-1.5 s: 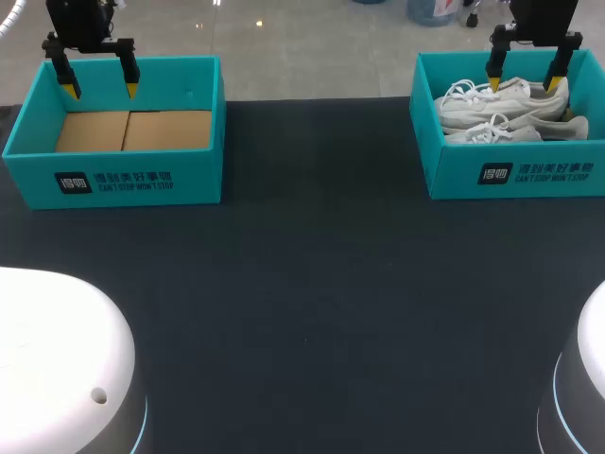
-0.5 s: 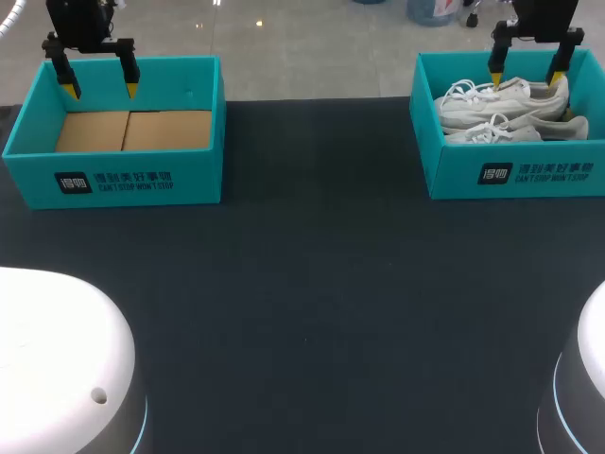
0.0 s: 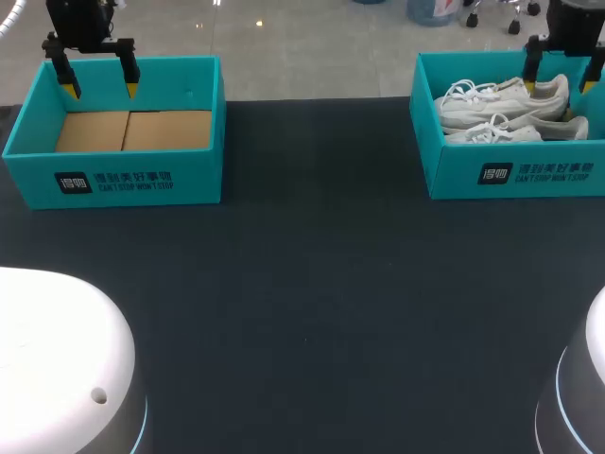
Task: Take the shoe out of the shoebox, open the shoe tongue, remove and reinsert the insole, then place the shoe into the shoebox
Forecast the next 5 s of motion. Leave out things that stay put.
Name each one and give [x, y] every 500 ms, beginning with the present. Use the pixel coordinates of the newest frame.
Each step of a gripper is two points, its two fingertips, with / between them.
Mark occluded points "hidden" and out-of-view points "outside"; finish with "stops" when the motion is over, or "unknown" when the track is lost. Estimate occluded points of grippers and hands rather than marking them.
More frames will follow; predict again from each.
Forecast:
white sneaker: [515, 144] [515, 143] [515, 143] [515, 142] [516, 137] [522, 111] [527, 77] [525, 69] [517, 87] [505, 110] [472, 157]
right gripper: [529, 96]/[582, 94] [539, 115]/[588, 114] [549, 135]/[594, 134] [560, 149]/[598, 149] [577, 139]/[594, 140] [595, 110]/[600, 111] [603, 72]/[603, 73] [603, 62]/[603, 63] [603, 80]/[603, 80] [599, 103]/[602, 104] [572, 150]/[580, 151]

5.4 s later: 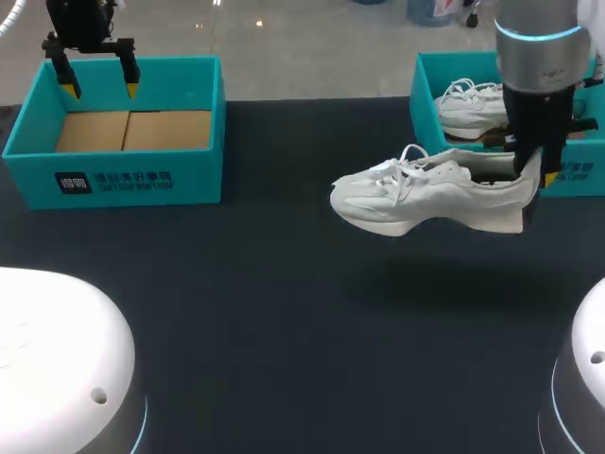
white sneaker: [435, 194] [400, 217] [365, 240] [334, 261] [330, 281] [328, 291] stops
right gripper: [536, 185]/[544, 187] [499, 206]/[507, 209] [461, 227]/[470, 230] [428, 247]/[438, 250] [421, 269]/[430, 271] [414, 281]/[424, 283] [395, 275]/[431, 270] [387, 266]/[437, 252] [393, 264]/[430, 240] [401, 267]/[419, 234] [410, 270]/[407, 228]

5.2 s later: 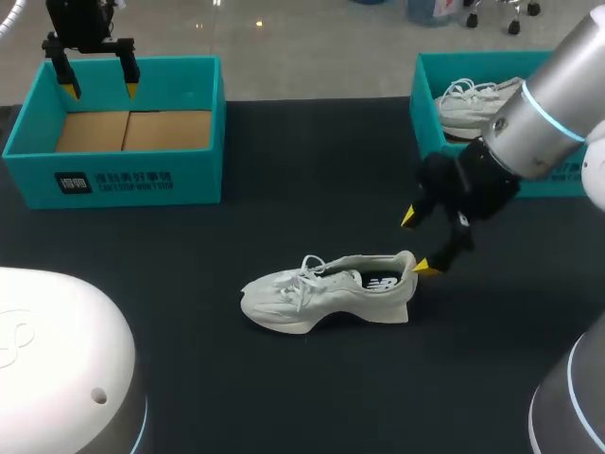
left gripper: [77, 99]/[132, 98] [77, 99]/[132, 98] [77, 99]/[132, 98] [77, 99]/[132, 98] [77, 99]/[132, 98] [77, 99]/[132, 98] [77, 99]/[132, 98] [95, 103]/[152, 98] [135, 127]/[193, 118] [182, 161]/[240, 151] [230, 192]/[288, 185]
right gripper: [413, 271]/[402, 226] [409, 283]/[404, 238] [405, 295]/[406, 249] [400, 305]/[406, 259] [390, 307]/[395, 262] [383, 313]/[384, 269] [382, 314]/[381, 276] stops

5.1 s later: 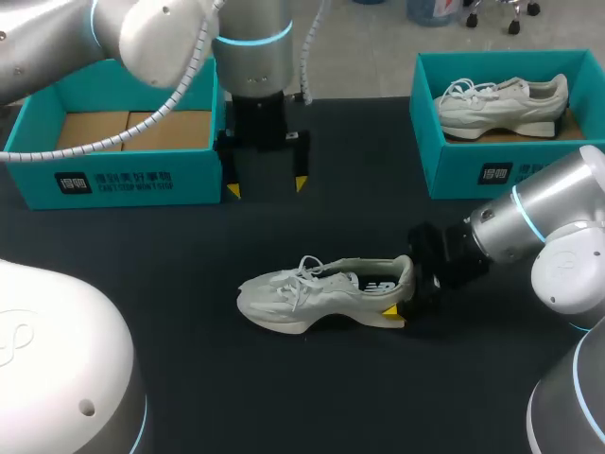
left gripper: [239, 199]/[298, 192] [250, 203]/[308, 197] [260, 207]/[319, 201] [292, 231]/[350, 236] [316, 237]/[372, 251] [322, 253]/[375, 270] [316, 263]/[370, 279] [307, 271]/[363, 286] [298, 271]/[354, 283] [298, 268]/[347, 276] [311, 271]/[337, 274]

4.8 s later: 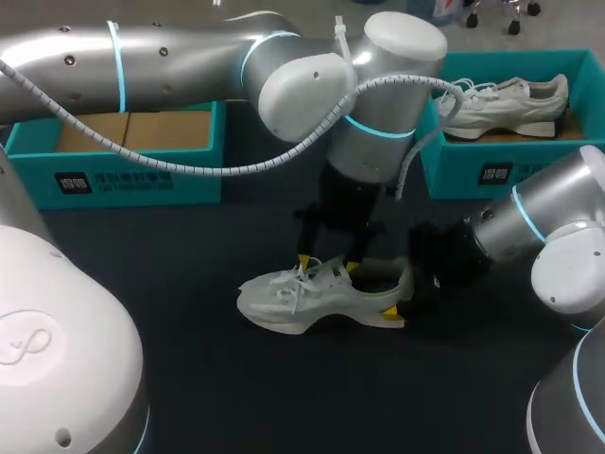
left gripper: [304, 270]/[345, 273] [320, 273]/[325, 274] [305, 268]/[310, 268] [273, 275]/[278, 274] [256, 293]/[262, 291] [243, 299]/[270, 292] [236, 267]/[276, 267] [230, 227]/[282, 235] [246, 202]/[288, 224] [272, 198]/[291, 217] [292, 194]/[298, 204]

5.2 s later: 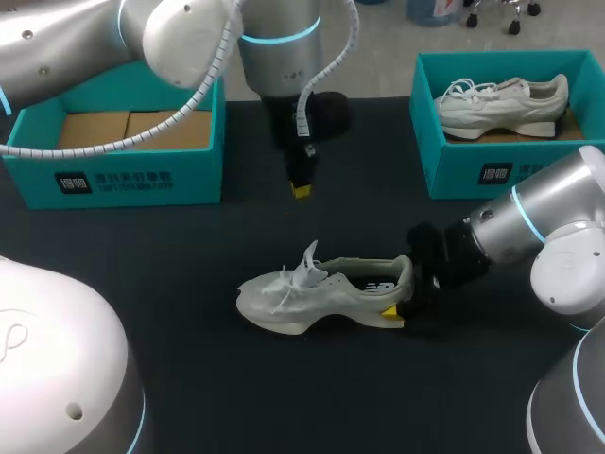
left gripper: [298, 189]/[302, 198] [313, 192]/[317, 201] [337, 207]/[342, 219] [362, 221]/[367, 237] [365, 244]/[370, 262] [366, 253]/[370, 271] [367, 261]/[370, 280] [365, 275]/[368, 293] [360, 282]/[364, 300] [354, 285]/[359, 302] [348, 288]/[354, 304]

